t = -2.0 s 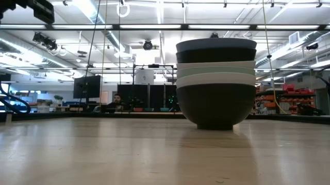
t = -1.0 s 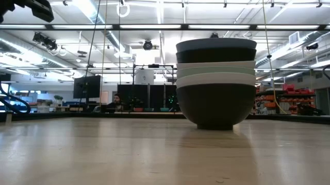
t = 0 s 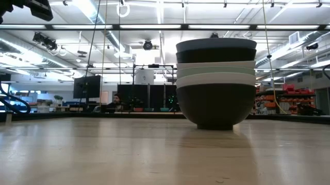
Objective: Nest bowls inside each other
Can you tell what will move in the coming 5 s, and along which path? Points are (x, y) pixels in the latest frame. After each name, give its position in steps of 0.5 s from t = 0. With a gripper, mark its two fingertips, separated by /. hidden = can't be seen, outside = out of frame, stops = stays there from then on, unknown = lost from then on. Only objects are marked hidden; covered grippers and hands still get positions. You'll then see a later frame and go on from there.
robot's left gripper: outside outside outside (67, 12)/(65, 10) (75, 27)/(74, 25) (76, 31)/(75, 30) (76, 31)/(74, 30) (54, 25)/(51, 24) (52, 26)/(49, 25) (53, 21)/(49, 20) (52, 21)/(50, 19)
robot's right gripper: outside outside outside (275, 24)/(266, 31) (255, 43)/(251, 48) (252, 48)/(249, 53) stops

